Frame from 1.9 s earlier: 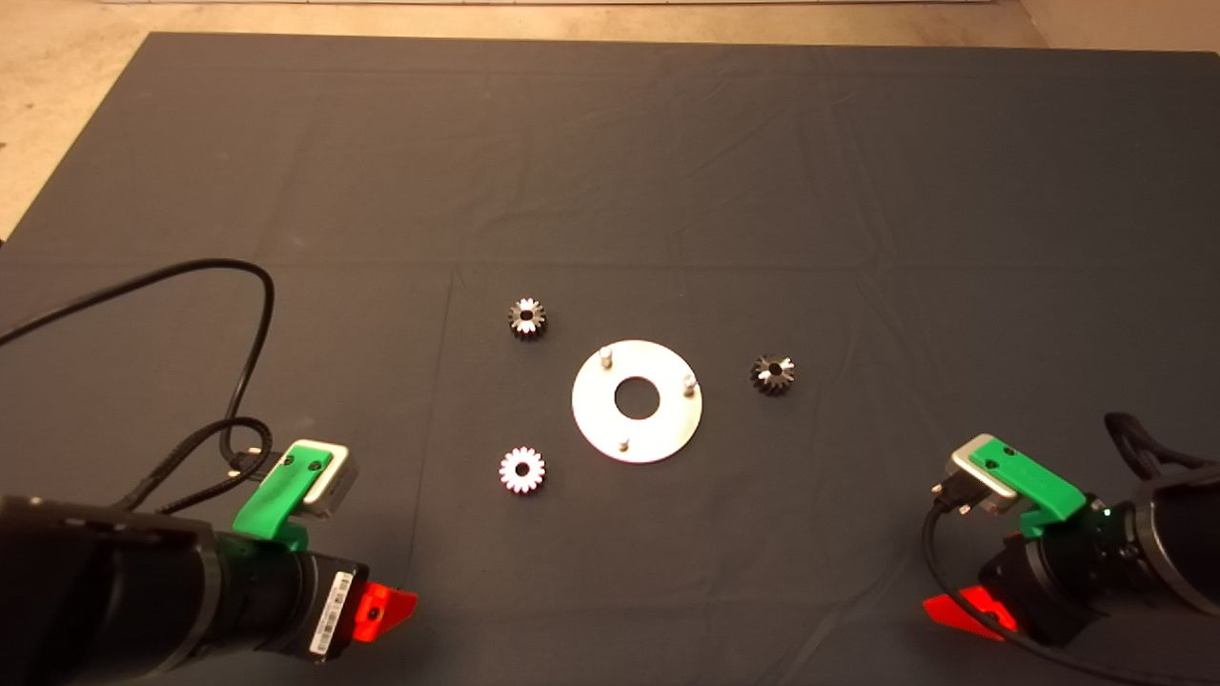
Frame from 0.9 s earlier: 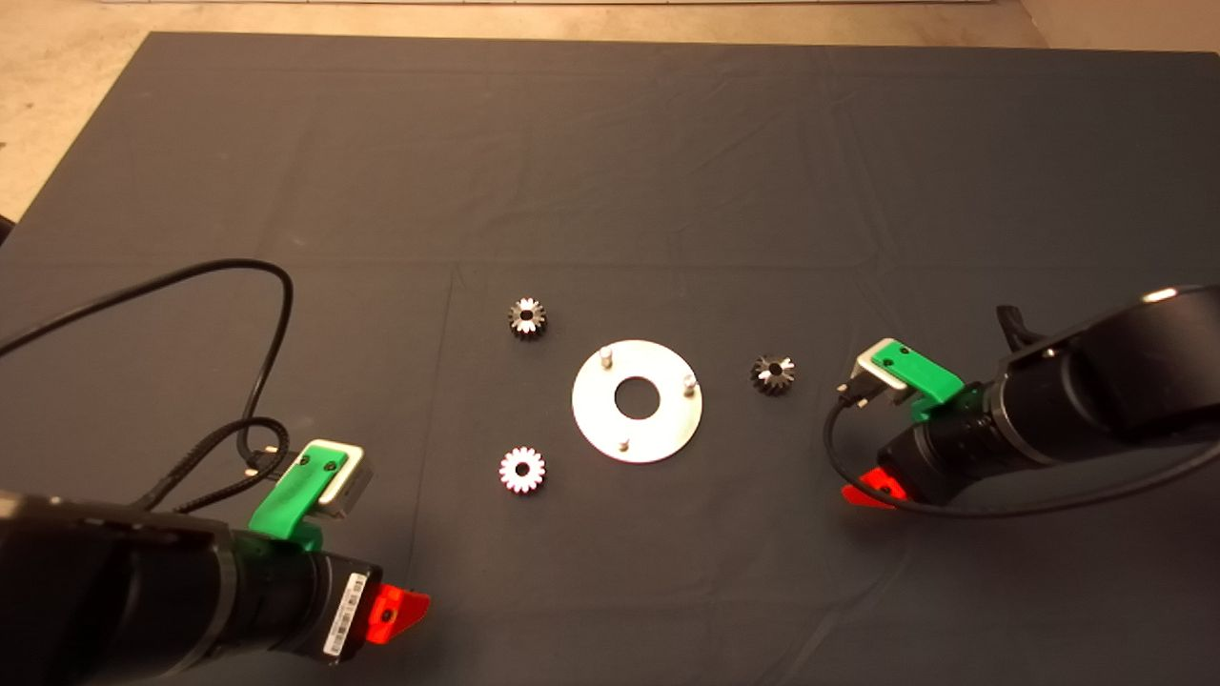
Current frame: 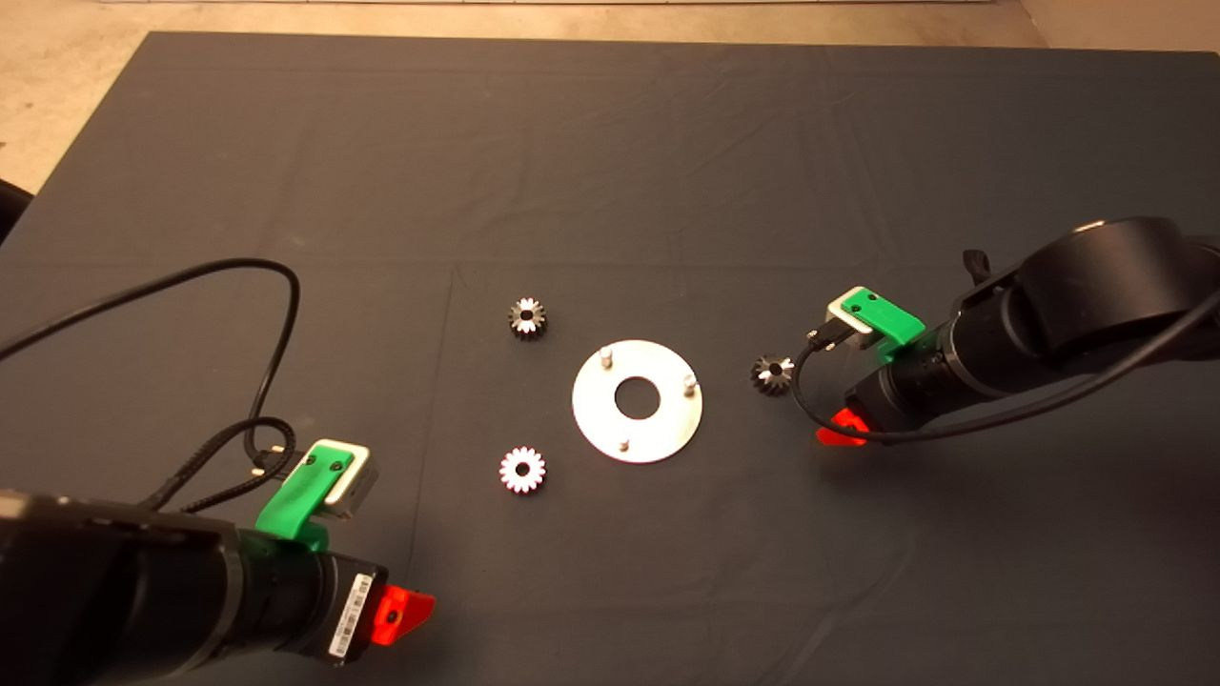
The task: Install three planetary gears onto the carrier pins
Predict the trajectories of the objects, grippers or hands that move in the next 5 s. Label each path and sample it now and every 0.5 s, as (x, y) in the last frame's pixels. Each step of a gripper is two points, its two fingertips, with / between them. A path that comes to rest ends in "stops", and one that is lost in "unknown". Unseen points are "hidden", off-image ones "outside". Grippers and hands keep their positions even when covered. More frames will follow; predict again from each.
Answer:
robot's right gripper: (826, 437)/(892, 390) (802, 417)/(867, 375) (793, 405)/(860, 366) (764, 398)/(829, 360) (760, 394)/(826, 358) (757, 412)/(821, 376) (752, 412)/(816, 379) (745, 404)/(803, 372) (750, 401)/(800, 373) (754, 397)/(798, 372) (757, 393)/(795, 372)

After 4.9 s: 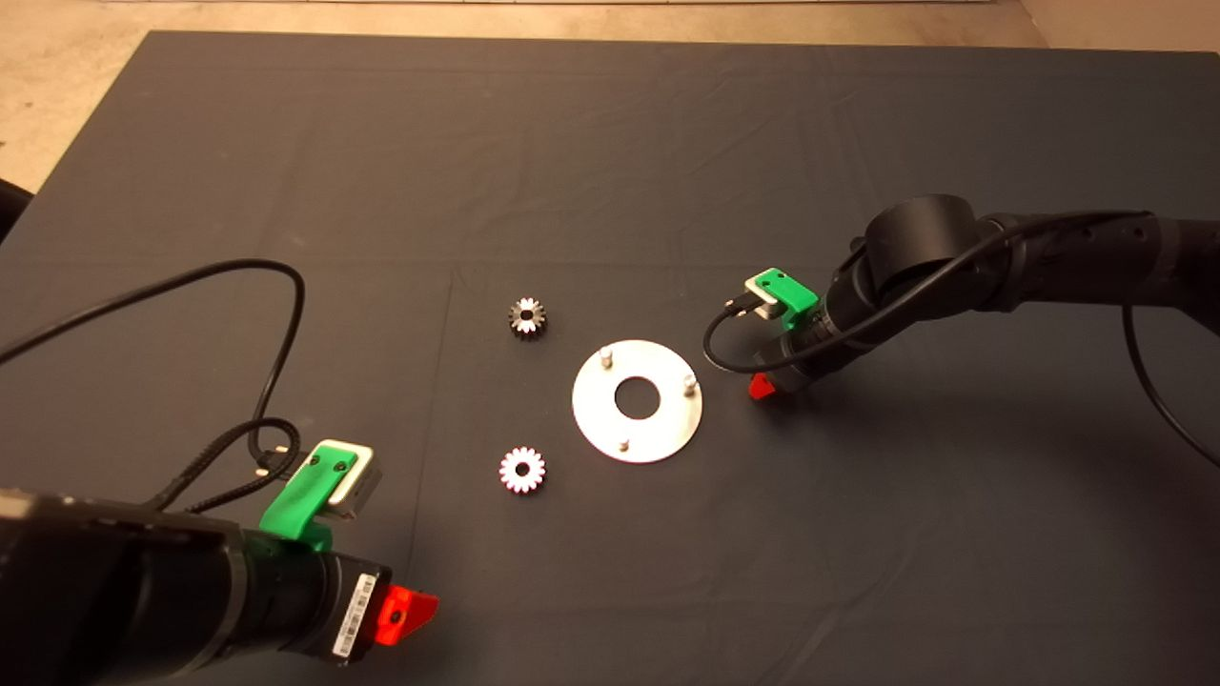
small metal gear: hidden hidden hidden hidden hidden hidden hidden hidden (734, 354) (720, 363) (712, 370)
robot's right gripper: (757, 393)/(796, 372) (754, 390)/(786, 372) (758, 385)/(785, 371) (759, 384)/(784, 371) (760, 384)/(783, 372) (759, 377)/(782, 364) (750, 345)/(773, 332) (728, 353)/(750, 338) (726, 364)/(748, 348) (710, 377)/(732, 359) (702, 381)/(723, 363)

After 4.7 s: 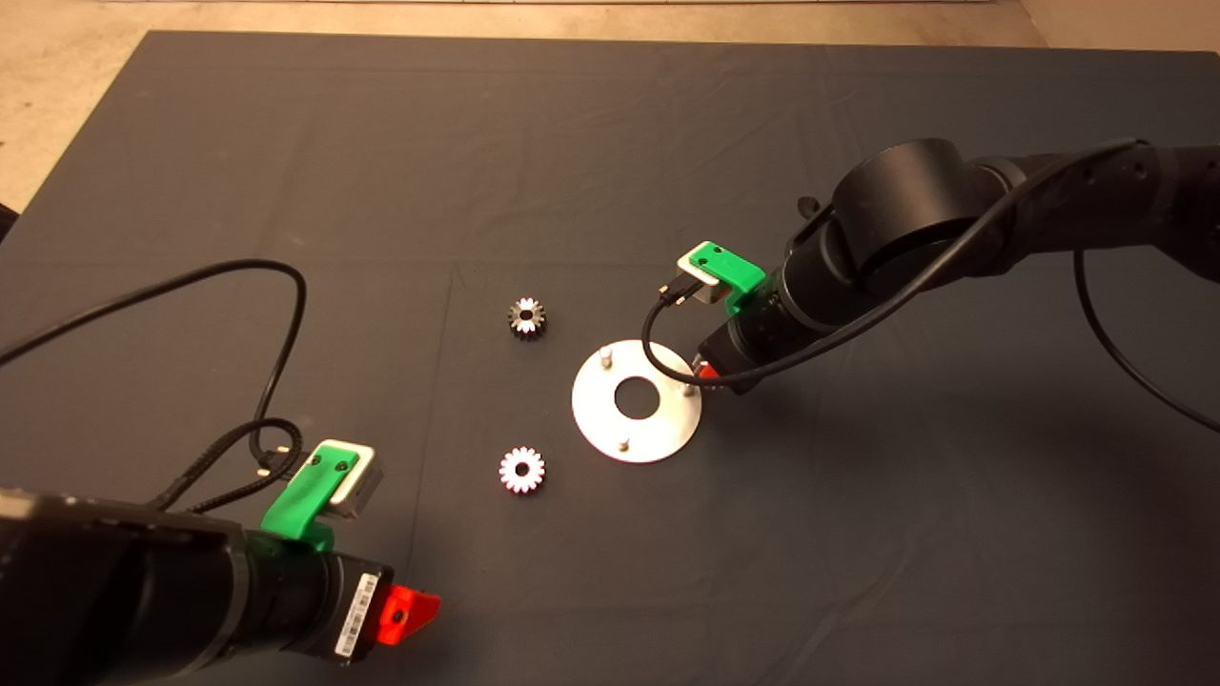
small metal gear: (713, 368) (711, 373) (710, 377) (702, 380) (689, 376) stops
robot's right gripper: (708, 379)/(729, 361) (702, 381)/(723, 363) (702, 384)/(723, 366) (696, 397)/(717, 378) (680, 391)/(701, 373) stops

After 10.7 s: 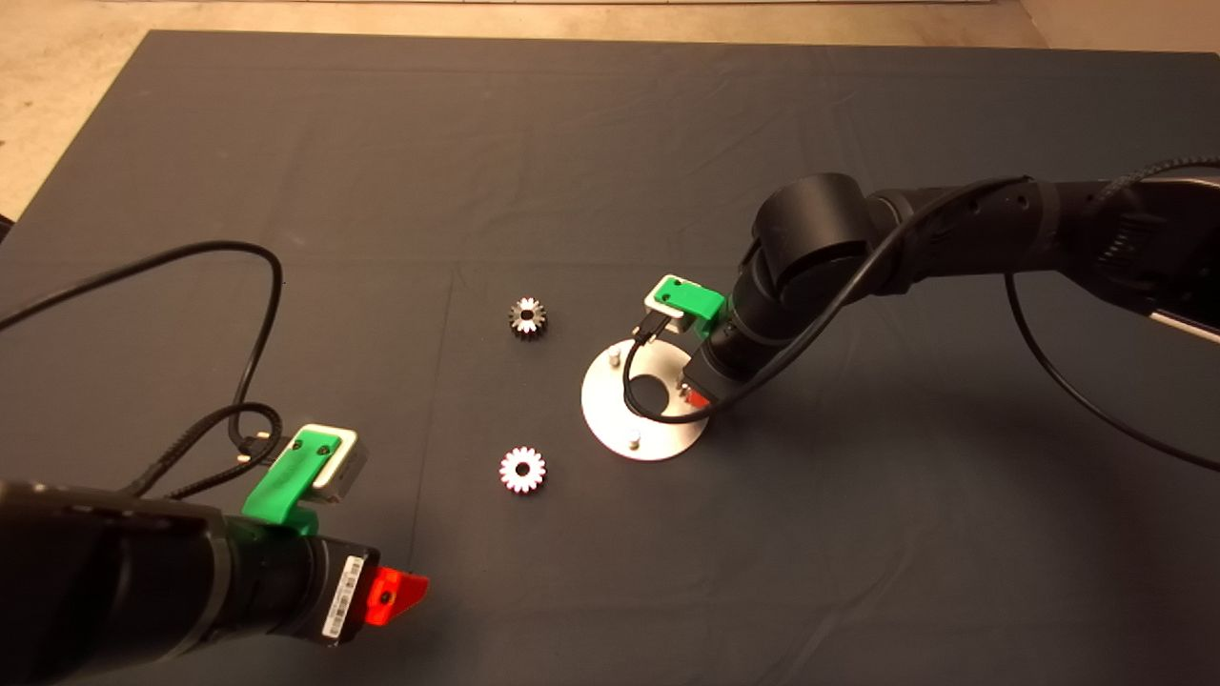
robot's left gripper: (306, 566)/(412, 586) (306, 566)/(412, 586) (311, 565)/(416, 586) (344, 566)/(446, 596) (362, 596)/(460, 645) (397, 537)/(485, 583) (437, 490)/(521, 531) (473, 463)/(557, 502) (478, 458)/(563, 496) (482, 441)/(565, 478) (484, 443)/(567, 479)
robot's right gripper: (697, 399)/(721, 367) (702, 438)/(725, 403) (787, 494)/(809, 456) (896, 632)/(912, 577) (926, 677)/(940, 618) (934, 682)/(948, 624) (935, 684)/(949, 626) (937, 684)/(951, 625) outside/(955, 632) outside/(958, 635) outside/(962, 640)

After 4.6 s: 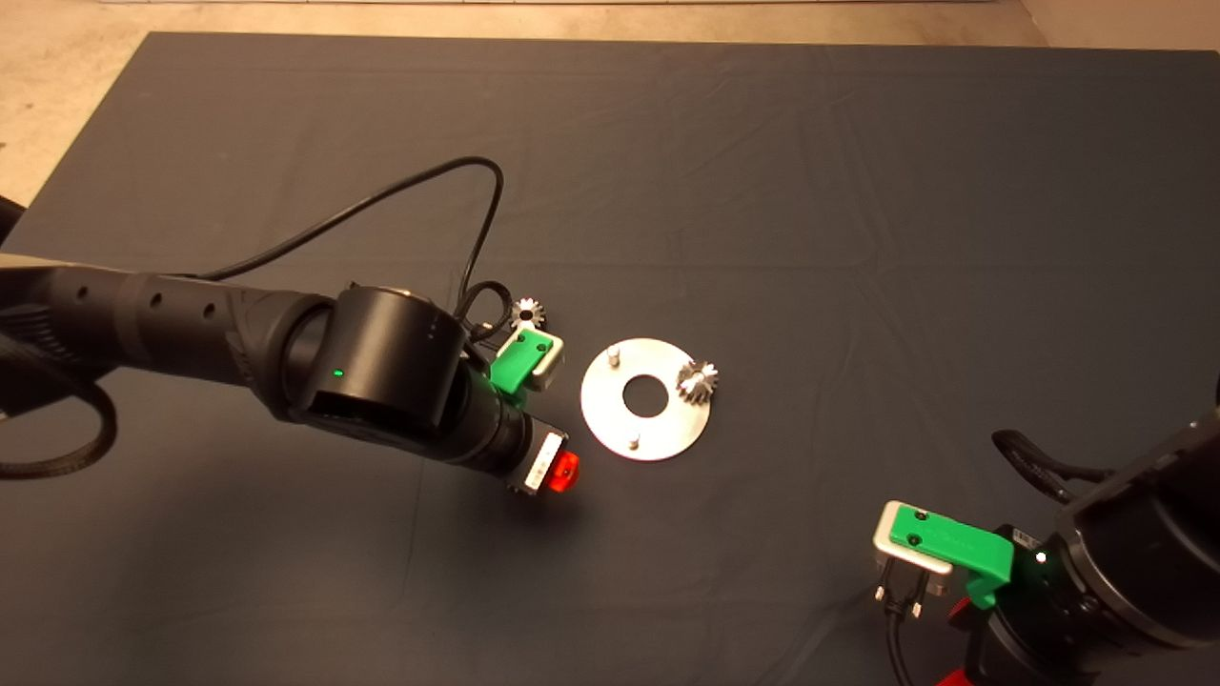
robot's left gripper: (482, 438)/(566, 475) (485, 448)/(568, 484) (488, 456)/(570, 492) (489, 461)/(569, 496) (485, 459)/(559, 492) (487, 459)/(552, 489) (491, 464)/(549, 491) (500, 481)/(552, 506) (504, 477)/(548, 498) (507, 473)/(546, 492) (510, 467)/(545, 483)

